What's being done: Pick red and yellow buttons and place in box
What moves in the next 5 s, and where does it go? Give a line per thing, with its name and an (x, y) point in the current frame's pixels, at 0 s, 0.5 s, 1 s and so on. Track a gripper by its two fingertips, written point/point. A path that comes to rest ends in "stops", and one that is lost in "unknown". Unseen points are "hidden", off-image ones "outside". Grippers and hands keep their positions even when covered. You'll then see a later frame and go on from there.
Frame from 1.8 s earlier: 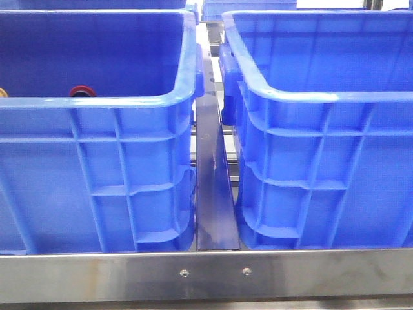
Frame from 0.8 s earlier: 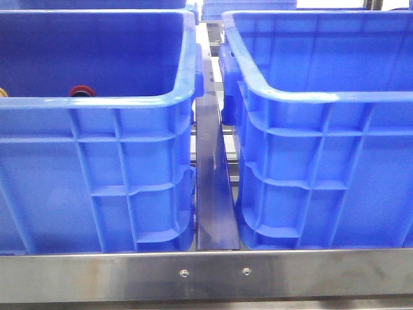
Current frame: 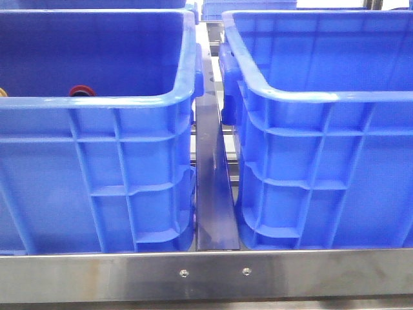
red push button: (82, 97) (82, 97) (82, 97) (83, 91) (86, 61) (89, 32) (91, 8) hidden hidden hidden hidden
left gripper: outside outside outside (37, 87)/(89, 79) (46, 67)/(90, 57) (56, 46)/(90, 35) (64, 30)/(90, 17) outside outside outside outside

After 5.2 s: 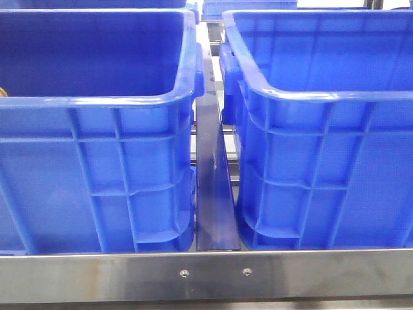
red push button: hidden hidden hidden hidden hidden hidden hidden hidden hidden (393, 52) (358, 75)
right gripper: outside outside outside outside outside outside outside outside outside (393, 38)/(406, 47) (349, 65)/(370, 68)

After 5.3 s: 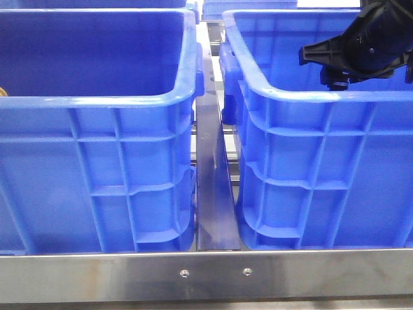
right gripper: (323, 81)/(349, 81) (321, 83)/(347, 83) (316, 69)/(351, 69) (311, 54)/(355, 56) outside outside outside outside outside outside outside

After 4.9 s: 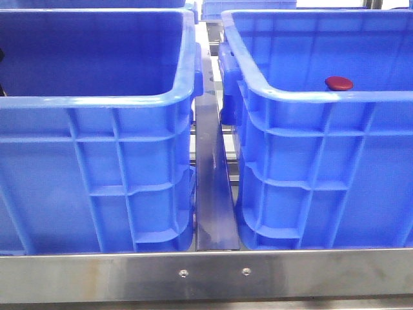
yellow push button: (2, 95) (1, 89) (1, 81) hidden hidden hidden hidden hidden hidden hidden hidden
left gripper: (0, 102)/(3, 98) (0, 94)/(1, 89) (0, 84)/(0, 77) outside outside outside outside outside outside outside outside

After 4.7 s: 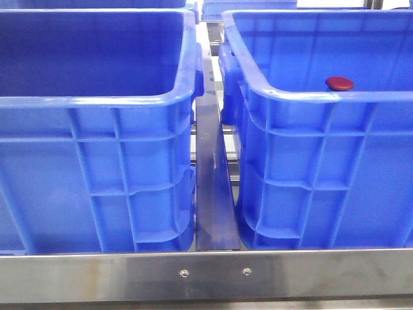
yellow push button: hidden hidden hidden hidden (385, 21) (384, 48) (384, 75) (390, 87) stops
right gripper: outside outside outside outside (375, 7)/(399, 8) (371, 36)/(396, 36) (367, 65)/(392, 64) (373, 78)/(398, 77) (373, 83)/(400, 83) (371, 81)/(404, 81) (373, 72)/(412, 72)

